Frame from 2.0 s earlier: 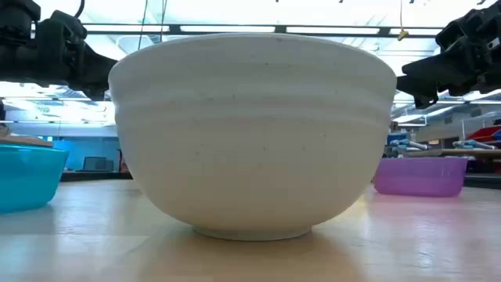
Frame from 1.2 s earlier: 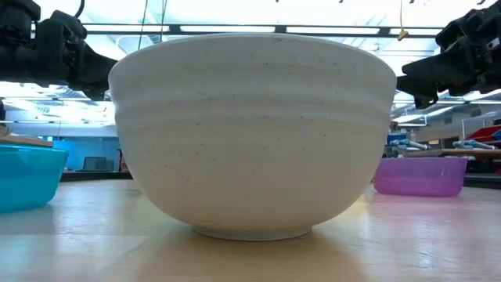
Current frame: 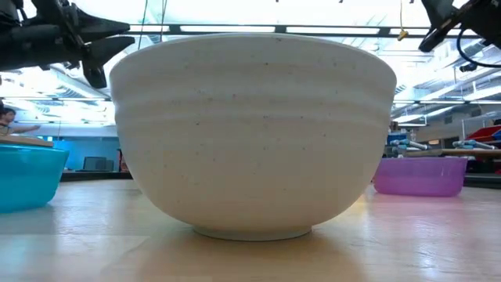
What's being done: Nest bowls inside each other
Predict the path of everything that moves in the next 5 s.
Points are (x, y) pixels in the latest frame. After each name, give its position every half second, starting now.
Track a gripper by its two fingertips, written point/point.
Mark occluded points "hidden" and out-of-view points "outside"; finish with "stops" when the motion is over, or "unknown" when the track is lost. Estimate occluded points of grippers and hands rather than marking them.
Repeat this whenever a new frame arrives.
robot's left gripper: (133, 37)/(129, 26) (132, 47)/(131, 36) (151, 57)/(155, 53) (152, 82)/(156, 84) (157, 82)/(160, 79) (156, 83)/(160, 80) (156, 83)/(160, 81) (162, 78)/(166, 76) (164, 36)/(167, 29) (152, 30)/(155, 22) (150, 36)/(153, 29)
robot's right gripper: outside outside (331, 31)/(338, 39) (269, 122)/(280, 124) (263, 136)/(274, 139) (263, 161)/(275, 163) (264, 159)/(265, 159) (246, 84)/(246, 84) (216, 119)/(217, 119) (223, 107)/(232, 116) (308, 63)/(312, 85)

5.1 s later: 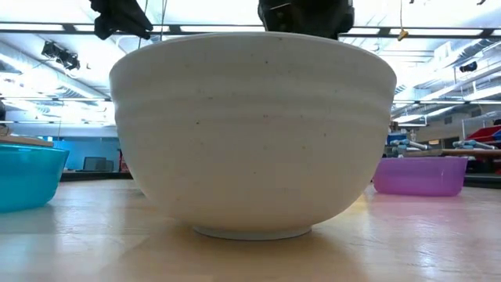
white speckled bowl: (252, 133) (252, 133) (252, 133) (254, 132) (293, 81) (203, 63) (207, 112) (202, 149) stops
robot's left gripper: (150, 40)/(152, 32) (146, 54)/(149, 48) (151, 50)/(154, 43) (152, 45)/(155, 37) (153, 42)/(155, 33) (161, 33)/(163, 24) (160, 34)/(163, 24) (156, 38)/(159, 29) (152, 43)/(155, 34) (152, 39)/(154, 30) (152, 38)/(154, 28)
robot's right gripper: (304, 62)/(309, 85) (295, 71)/(303, 100) (307, 113)/(316, 134) (315, 136)/(324, 156) (299, 141)/(299, 142) (223, 96)/(223, 96) (226, 120)/(227, 121) (233, 116)/(240, 125) (319, 123)/(325, 126) (324, 156)/(330, 156) (324, 186)/(327, 183)

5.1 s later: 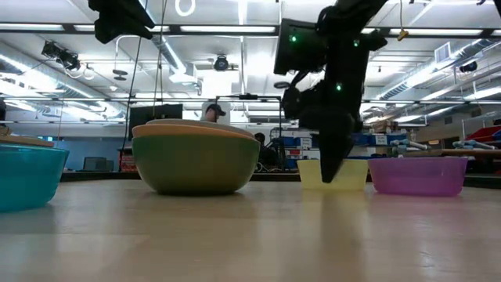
yellow plastic bowl: (333, 175) (256, 92) (212, 93) hidden hidden hidden hidden hidden hidden hidden hidden
purple plastic bowl: (418, 176) (418, 176) (418, 176) (418, 176) (418, 176) (418, 176) (418, 176) (358, 135) (283, 84) (215, 82) (205, 128)
robot's right gripper: (325, 182)/(326, 181) (249, 84)/(250, 84) (202, 72)/(202, 72) (198, 75)/(204, 86) (338, 101)/(340, 103) (398, 132)/(397, 130) (403, 180)/(403, 175) (401, 181)/(401, 180) (268, 81)/(268, 81) (197, 66)/(197, 66) (195, 97)/(199, 105)

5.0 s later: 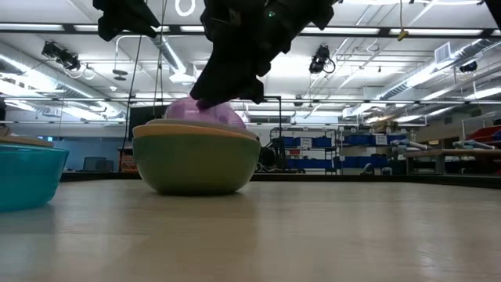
teal plastic bowl: (8, 178) (8, 178) (8, 178) (8, 178) (8, 178) (8, 178) (8, 178) (8, 178) (7, 170) (78, 124) (192, 88)
robot's left gripper: (156, 36)/(159, 27) (147, 45)/(150, 37) (147, 45)/(150, 37) (148, 45)/(151, 36) (96, 53)/(97, 41) outside outside outside outside (88, 87)/(88, 87) (181, 102)/(181, 102)
robot's right gripper: (195, 97)/(199, 105) (194, 55)/(201, 66) (197, 98)/(203, 104) (190, 118)/(194, 120) (278, 46)/(280, 48) (356, 24)/(357, 25) (351, 74)/(352, 74) (343, 78)/(344, 77) (340, 78)/(341, 77) (337, 79)/(338, 79) (331, 81)/(332, 80)

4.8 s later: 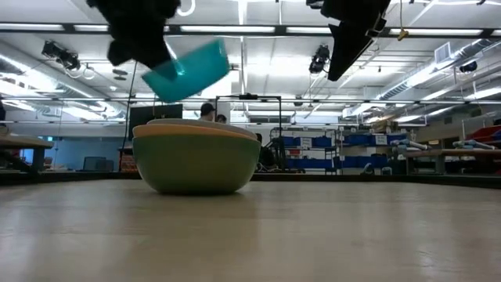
teal plastic bowl: (189, 72) (197, 111) (205, 124) (205, 125) (203, 129) hidden hidden hidden hidden hidden hidden
robot's left gripper: (173, 78)/(173, 78) (191, 113)/(195, 111) (203, 101)/(210, 93) (195, 105)/(201, 96) (187, 111)/(195, 103) (191, 100)/(203, 82) outside outside outside (128, 74)/(127, 65) (130, 93)/(133, 88)
robot's right gripper: (331, 80)/(333, 80) (331, 81)/(333, 80) (332, 81)/(333, 81) (332, 81)/(333, 81) (332, 81)/(333, 81) (332, 81)/(333, 81) outside outside outside (398, 26)/(395, 30) (397, 89)/(394, 91)

